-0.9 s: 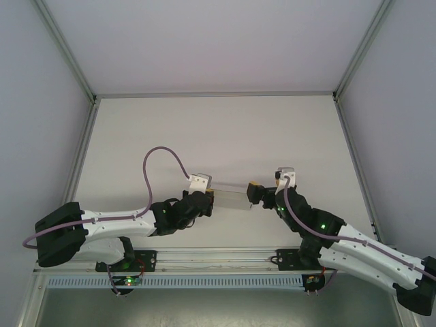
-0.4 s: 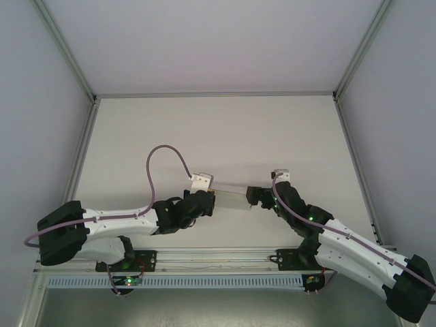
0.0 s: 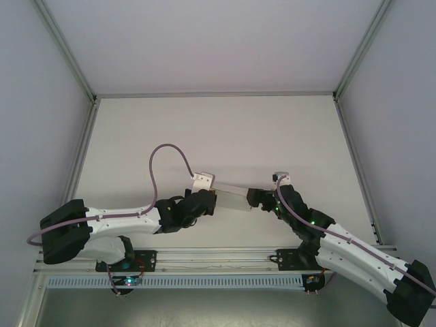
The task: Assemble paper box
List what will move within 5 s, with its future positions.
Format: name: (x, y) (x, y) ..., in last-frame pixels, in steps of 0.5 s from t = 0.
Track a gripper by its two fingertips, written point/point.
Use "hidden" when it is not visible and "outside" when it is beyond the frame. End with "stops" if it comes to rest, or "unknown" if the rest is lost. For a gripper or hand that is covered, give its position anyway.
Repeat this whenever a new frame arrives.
robot's left gripper: (212, 190)/(212, 190) (212, 190)/(213, 190) (206, 196)/(222, 205) (188, 190)/(212, 197) (193, 181)/(213, 180) (201, 185)/(213, 182) (209, 183)/(215, 183) (216, 179)/(217, 180) (217, 178)/(219, 179) (207, 179)/(224, 182) (174, 165)/(197, 166)
robot's right gripper: (250, 190)/(269, 190) (250, 189)/(266, 191) (249, 190)/(262, 191) (249, 190)/(260, 191) (248, 189)/(255, 190) (248, 188)/(254, 189) (249, 188)/(255, 188) (253, 187)/(257, 188) (256, 186)/(256, 186) (255, 188)/(263, 189) (235, 178)/(256, 166)

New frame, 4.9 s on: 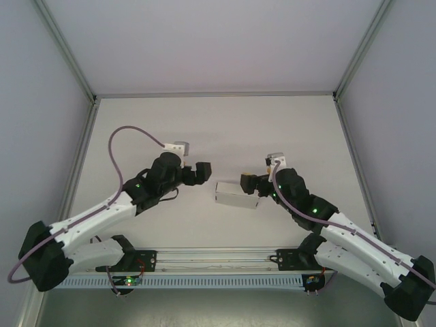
white paper box: (238, 195) (238, 195) (235, 191) (229, 183) (223, 174) (221, 171) stops
robot's left gripper: (186, 162)/(208, 163) (150, 182)/(174, 180) (144, 185)/(169, 183) (144, 186)/(169, 183) (144, 186)/(168, 183) (144, 187)/(168, 185) (144, 188)/(169, 185) (135, 168)/(161, 162) (123, 158)/(148, 154) (124, 157)/(147, 155) (123, 154)/(146, 151)
robot's right gripper: (243, 174)/(266, 169) (226, 193)/(235, 169) (236, 205)/(239, 186) (238, 189)/(239, 179) (224, 169)/(224, 160) (222, 176)/(222, 164) (216, 187)/(218, 162) (273, 143)/(300, 136) (289, 159)/(314, 159) (282, 146)/(305, 144) (283, 148)/(307, 147)

